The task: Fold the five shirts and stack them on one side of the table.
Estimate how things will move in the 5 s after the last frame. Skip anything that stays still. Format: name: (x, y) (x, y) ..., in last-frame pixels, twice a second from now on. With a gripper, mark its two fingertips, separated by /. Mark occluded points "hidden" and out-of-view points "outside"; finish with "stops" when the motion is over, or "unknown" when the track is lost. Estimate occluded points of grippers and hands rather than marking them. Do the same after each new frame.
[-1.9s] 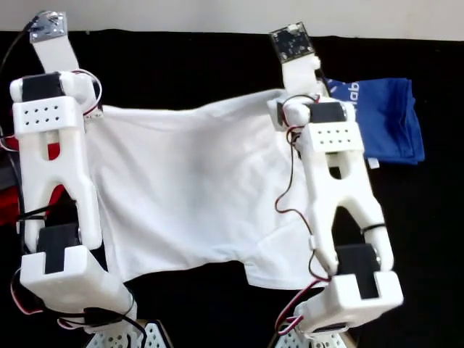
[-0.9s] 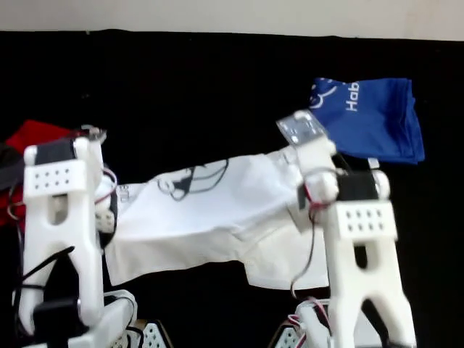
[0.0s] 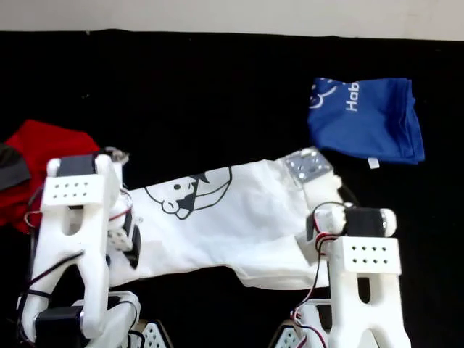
white printed T-shirt: (221, 223) (220, 223) (217, 217) (213, 212) (213, 212) (213, 212) (213, 212) (213, 212) (214, 210) (216, 202) (218, 198)
red shirt: (38, 174) (38, 174) (38, 174) (38, 174) (36, 170) (14, 181) hidden hidden (18, 182) stops
left gripper: (107, 267)/(134, 269) (96, 231)/(121, 231) (90, 208)/(111, 207) (84, 185)/(102, 185) (36, 196)/(51, 189) outside (47, 246)/(64, 245) (70, 263)/(88, 263) (98, 272)/(111, 273) (96, 235)/(102, 236) (91, 225)/(97, 225)
right gripper: (308, 262)/(330, 258) (292, 216)/(314, 212) (285, 181)/(306, 176) (289, 165)/(308, 160) (280, 158)/(299, 153) (291, 189)/(310, 183) (293, 233)/(310, 228) (293, 250)/(310, 246) (289, 236)/(305, 232) (284, 212)/(300, 208) (288, 213)/(304, 209)

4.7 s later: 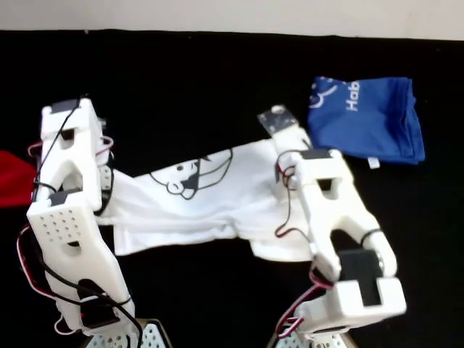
left gripper: (91, 216)/(97, 216) (91, 231)/(96, 231) (109, 243)/(115, 244) (111, 251)/(117, 252) (123, 257)/(128, 259) (105, 263)/(122, 265) (62, 254)/(82, 254) (69, 249)/(93, 246) (86, 246)/(108, 239) (102, 246)/(119, 241) (113, 247)/(118, 246)
right gripper: (284, 204)/(300, 200) (290, 219)/(306, 215) (299, 243)/(313, 241) (303, 237)/(317, 236) (297, 237)/(312, 233) (297, 237)/(312, 233) (297, 237)/(312, 233) (296, 237)/(312, 233) (296, 244)/(311, 239) (295, 252)/(311, 247) (295, 252)/(311, 247)

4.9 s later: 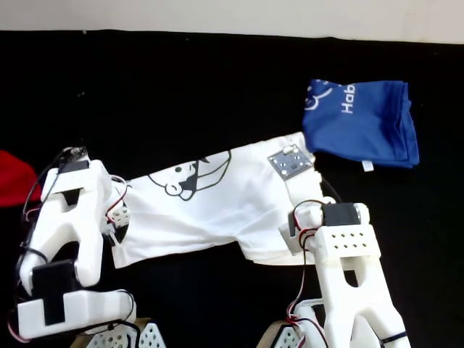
white printed T-shirt: (220, 202) (220, 202) (221, 203) (219, 200) (216, 196) (214, 193) stops
left gripper: (113, 246)/(118, 244) (114, 252)/(119, 252) (119, 266)/(149, 266) (108, 242)/(136, 241) (97, 217)/(123, 216) (86, 193)/(109, 191) (83, 188)/(104, 186) (94, 226)/(106, 225) (97, 236)/(107, 235) stops
right gripper: (295, 252)/(311, 247) (295, 252)/(311, 247) (295, 252)/(311, 247) (284, 223)/(300, 218) (273, 194)/(289, 189) (262, 165)/(278, 160) (264, 147)/(281, 141) (262, 158)/(280, 152) (270, 201)/(291, 192) (281, 251)/(305, 238) (284, 246)/(311, 228)

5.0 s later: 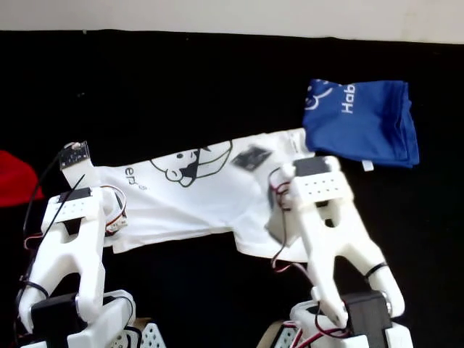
white printed T-shirt: (212, 194) (214, 194) (214, 194) (212, 193) (204, 183) stops
right gripper: (284, 246)/(311, 228) (280, 265)/(307, 243) (280, 253)/(294, 243) (280, 243)/(286, 239) (284, 185)/(290, 181) (278, 149)/(293, 144) (282, 176)/(295, 170) (301, 166)/(314, 163) (277, 175)/(290, 170) (259, 167)/(272, 161) (270, 158)/(283, 152)

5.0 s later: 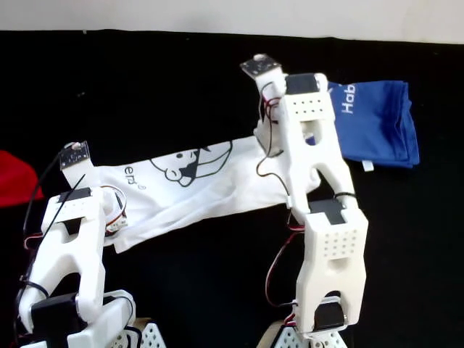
left gripper: (97, 236)/(107, 236) (97, 236)/(107, 236) (97, 236)/(107, 236) (97, 236)/(107, 236) (97, 236)/(107, 236) (97, 236)/(107, 236) (97, 236)/(107, 236) (97, 236)/(107, 236) (95, 235)/(105, 234) (89, 231)/(103, 228) (94, 229)/(120, 219)
right gripper: (270, 158)/(283, 152) (298, 162)/(310, 157) (244, 170)/(257, 164) (226, 183)/(238, 177) (208, 197)/(220, 189) (195, 210)/(206, 202) (201, 221)/(211, 213) (193, 224)/(203, 217) (199, 204)/(210, 197) (233, 162)/(246, 154) (234, 161)/(247, 154)

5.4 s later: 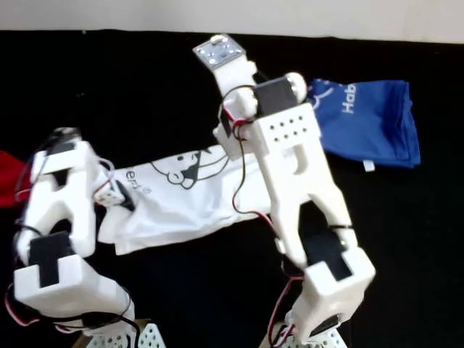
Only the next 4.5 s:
white printed T-shirt: (205, 189) (198, 191) (165, 196) (150, 198) (182, 194) (199, 192) (200, 192) (205, 192) (210, 191) (210, 191)
left gripper: (99, 227)/(133, 211) (103, 225)/(119, 217) (72, 221)/(78, 218) (66, 195)/(71, 193) (148, 179)/(153, 180) (224, 183)/(230, 186) (203, 182)/(217, 186) (207, 191)/(222, 198) (226, 175)/(240, 181) (242, 157)/(255, 162)
right gripper: (234, 161)/(247, 154) (277, 175)/(291, 170) (302, 198)/(318, 195) (306, 243)/(321, 243) (308, 272)/(322, 275) (309, 278)/(323, 281) stops

